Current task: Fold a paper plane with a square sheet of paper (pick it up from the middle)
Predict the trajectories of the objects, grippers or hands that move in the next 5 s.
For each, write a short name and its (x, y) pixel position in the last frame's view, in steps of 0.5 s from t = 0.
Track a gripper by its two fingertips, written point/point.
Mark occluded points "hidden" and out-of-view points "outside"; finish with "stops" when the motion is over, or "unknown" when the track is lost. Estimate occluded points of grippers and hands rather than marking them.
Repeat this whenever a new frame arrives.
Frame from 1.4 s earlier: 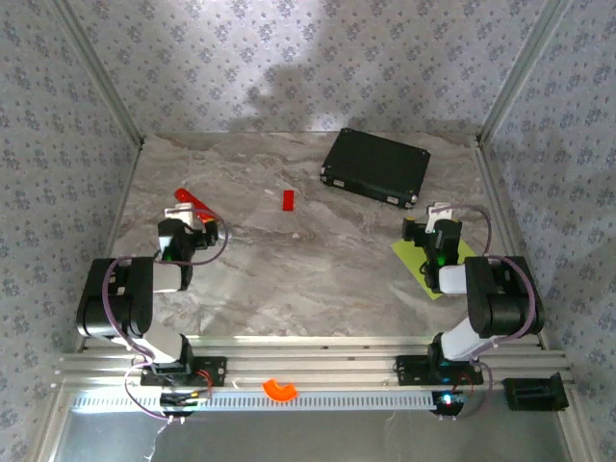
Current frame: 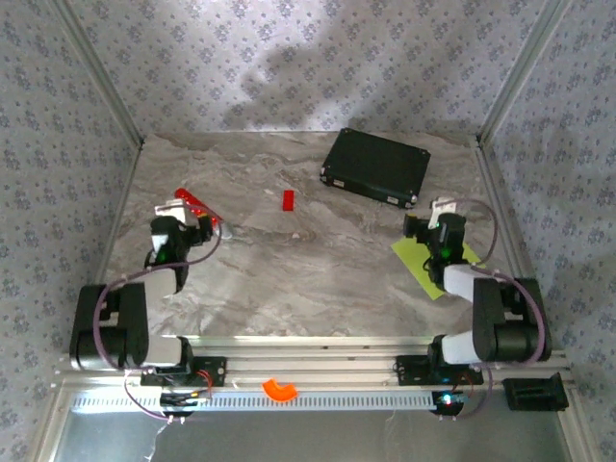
lime green square paper sheet: (437, 256) (427, 256) (416, 257) (401, 257) (363, 259) (351, 261) (321, 268) (312, 270) stops
robot's left gripper: (167, 222)/(201, 216) (161, 231)/(187, 211) (207, 257)/(231, 241) (208, 263)/(233, 248) (209, 266)/(235, 252) (220, 265)/(246, 252) (227, 261)/(253, 248) (236, 260)/(267, 249) (286, 259)/(320, 259) (292, 265)/(325, 265) (294, 267)/(327, 267)
robot's right gripper: (414, 215)/(447, 218) (428, 214)/(451, 234) (410, 245)/(430, 263) (362, 262)/(386, 269) (343, 251)/(368, 256) (352, 256)/(374, 265) (316, 267)/(339, 270) (337, 237)/(360, 247) (385, 246)/(408, 266) (383, 249)/(406, 268) (383, 252)/(406, 271)

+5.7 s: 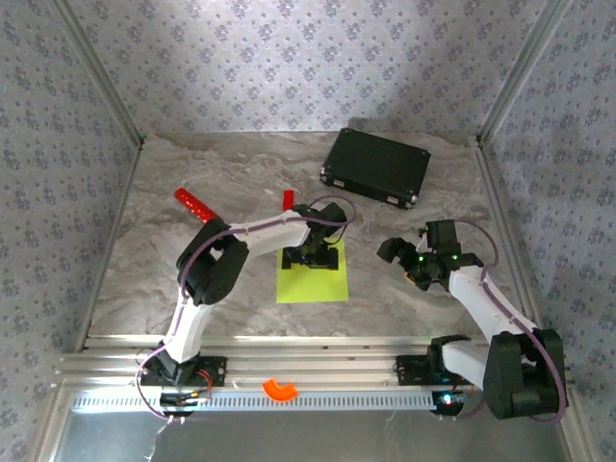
lime green square paper sheet: (312, 270) (311, 272) (310, 273) (317, 269) (337, 258) (327, 267) (321, 271) (313, 271) stops
robot's left gripper: (294, 267)/(326, 268) (294, 267)/(325, 268) (300, 267)/(319, 268) (307, 260)/(320, 259) (328, 257)/(339, 253) (315, 266)/(328, 262) (300, 268)/(320, 263) (286, 268)/(306, 266) stops
robot's right gripper: (381, 254)/(405, 274) (380, 255)/(404, 274) (380, 255)/(403, 274) (380, 254)/(404, 274) (382, 252)/(405, 272) (369, 249)/(393, 266) (357, 253)/(378, 265) (350, 253)/(366, 262) (343, 262)/(353, 267) (341, 269)/(344, 270) (338, 269)/(340, 269)

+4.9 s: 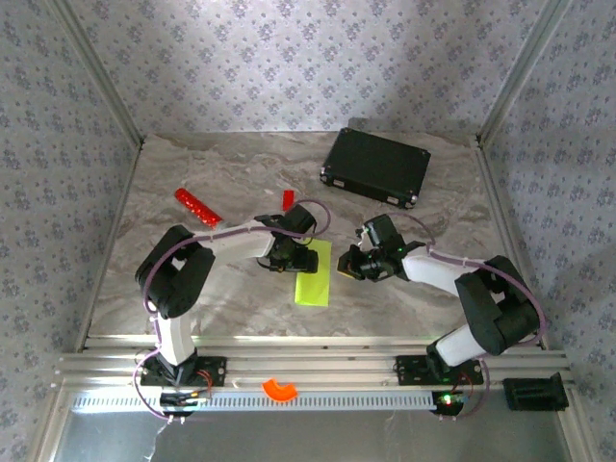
robot's left gripper: (286, 268)/(310, 269) (286, 267)/(310, 269) (287, 267)/(310, 269) (287, 267)/(310, 270) (287, 267)/(311, 270) (301, 265)/(321, 263) (303, 270)/(322, 267) (303, 272)/(318, 271) stops
robot's right gripper: (338, 269)/(339, 270) (339, 268)/(339, 268) (331, 265)/(331, 265) (325, 269)/(326, 269) (326, 273)/(326, 273) (334, 274)/(334, 274) (334, 274)/(334, 274) (333, 274)/(335, 275) (347, 253)/(351, 255) (361, 258)/(366, 261) (361, 259)/(367, 263)

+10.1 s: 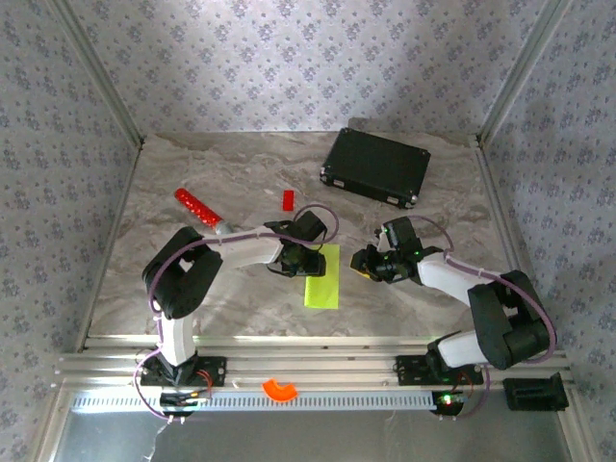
robot's left gripper: (301, 271)/(318, 271) (301, 272)/(317, 272) (301, 272)/(317, 272) (301, 271)/(318, 271) (301, 257)/(313, 255) (326, 257)/(326, 257) (329, 267)/(329, 267) (320, 274)/(321, 274) (321, 263)/(321, 263) (319, 260)/(319, 260) (319, 256)/(319, 256)
robot's right gripper: (351, 266)/(357, 269) (342, 268)/(343, 268) (330, 274)/(331, 274) (332, 277)/(332, 277) (338, 276)/(339, 276) stops

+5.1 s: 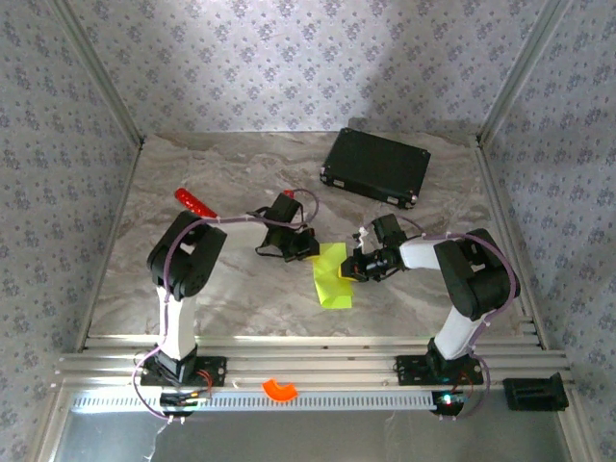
robot's left gripper: (317, 254)/(318, 254) (312, 245)/(312, 245) (318, 239)/(318, 238) (330, 246)/(330, 246) (325, 250)/(325, 250) (326, 243)/(326, 243) (327, 242)/(327, 242) (329, 242)/(330, 242) (326, 252)/(326, 252) (314, 244)/(314, 244) (327, 253)/(327, 253)

